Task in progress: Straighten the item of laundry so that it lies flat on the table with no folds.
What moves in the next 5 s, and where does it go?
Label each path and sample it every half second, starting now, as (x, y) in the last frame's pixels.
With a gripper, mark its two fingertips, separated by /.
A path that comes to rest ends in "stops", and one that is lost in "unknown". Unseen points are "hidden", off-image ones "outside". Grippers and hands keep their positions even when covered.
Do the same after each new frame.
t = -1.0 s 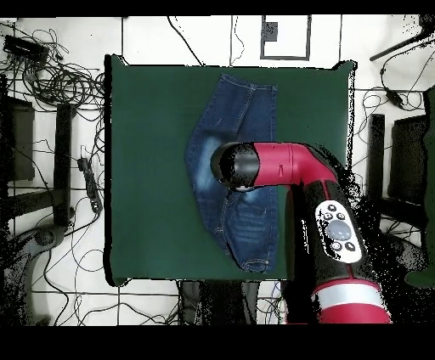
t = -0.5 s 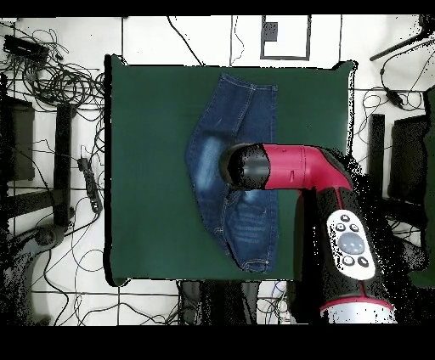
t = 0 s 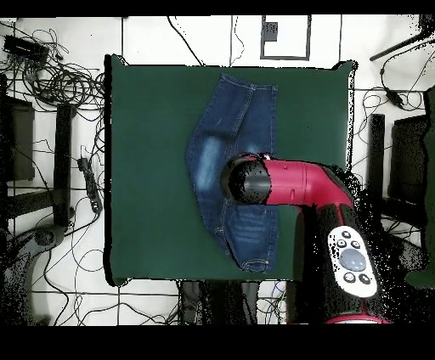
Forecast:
gripper: (245, 163)/(259, 160) (228, 187)/(241, 183) (217, 210)/(230, 205) (212, 231)/(225, 226) (213, 245)/(225, 239) (217, 246)/(227, 239) (219, 246)/(229, 238) (224, 244)/(234, 237) (229, 239)/(238, 233) (235, 237)/(245, 231) (241, 233)/(241, 233)

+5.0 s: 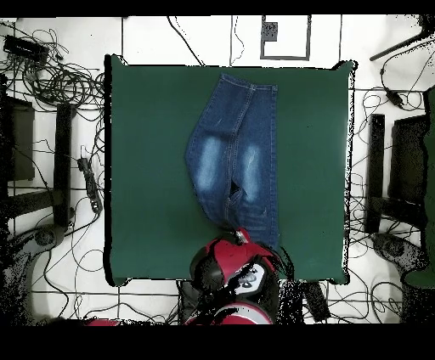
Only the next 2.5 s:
blue denim jeans: (238, 167) (238, 167) (238, 166) (236, 166) (231, 164) (226, 163)
gripper: (241, 233)/(241, 233) (240, 230)/(240, 230) (239, 228)/(239, 228) (236, 226)/(236, 226) (220, 221)/(220, 221) (191, 225)/(191, 225)

